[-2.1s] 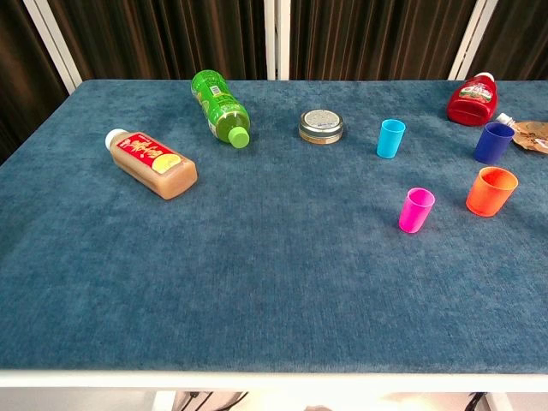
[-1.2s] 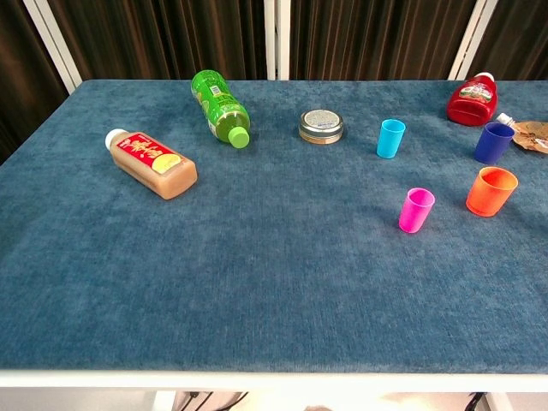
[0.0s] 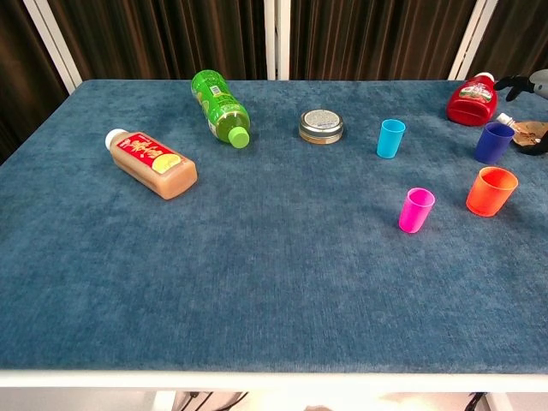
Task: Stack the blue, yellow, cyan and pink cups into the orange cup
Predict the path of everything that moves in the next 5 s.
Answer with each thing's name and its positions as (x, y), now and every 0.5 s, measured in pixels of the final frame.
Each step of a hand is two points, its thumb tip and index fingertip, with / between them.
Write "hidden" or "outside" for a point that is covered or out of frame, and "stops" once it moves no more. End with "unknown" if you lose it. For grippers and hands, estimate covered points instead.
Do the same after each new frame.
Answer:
dark blue cup: (494, 143) (494, 143) (495, 143) (493, 128) (495, 110) (505, 130) (505, 165) (492, 190) stops
five-fingered robot hand: (520, 150)/(495, 87) (504, 151)/(486, 115) (497, 150)/(484, 124) (493, 135)/(482, 113) (497, 118)/(483, 93) (512, 138)/(490, 113) (514, 169)/(487, 136) (514, 174)/(467, 107) outside outside outside

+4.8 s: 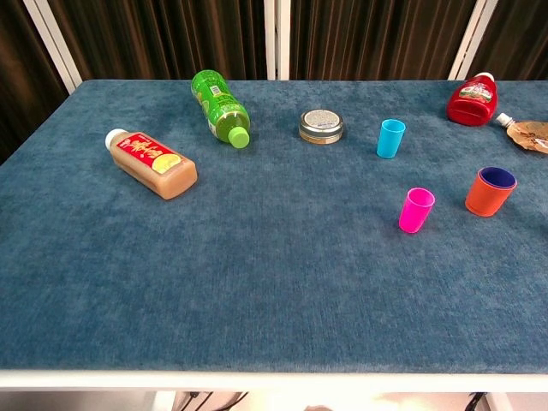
yellow cup: hidden hidden hidden hidden hidden (522, 152) (509, 167) (498, 180) (492, 188) stops
five-fingered robot hand: outside outside outside outside outside (529, 158)/(511, 137) (515, 173)/(492, 148) (477, 138)/(452, 100) (438, 124)/(413, 81) (407, 139)/(385, 103) (395, 144)/(379, 117)

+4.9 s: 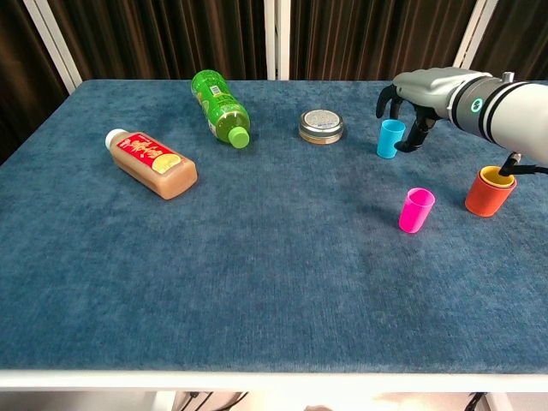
cyan cup: (390, 139) (392, 138) (394, 126) (453, 121) (500, 138) (512, 161) (496, 182) (492, 187) hidden hidden hidden
five-fingered robot hand: (396, 145)/(378, 116) (394, 143)/(382, 124) (395, 131)/(385, 115) (456, 127)/(441, 109) (505, 144)/(486, 126) (518, 167)/(499, 149) (519, 170)/(477, 110) (471, 201)/(417, 132) (439, 214)/(398, 165) (423, 216)/(397, 189) (419, 215)/(402, 197)

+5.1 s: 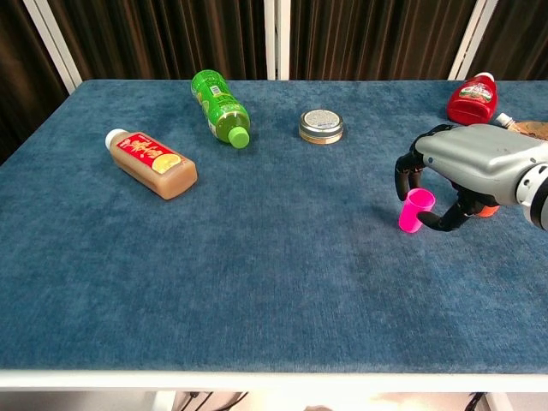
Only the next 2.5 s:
pink cup: (416, 210) (437, 164) (532, 140) (521, 158) (513, 165) (492, 185)
five-fingered robot hand: (419, 215)/(402, 199) (438, 168)/(423, 150) (534, 143)/(520, 126) (523, 161)/(509, 145) (515, 169)/(500, 152) outside

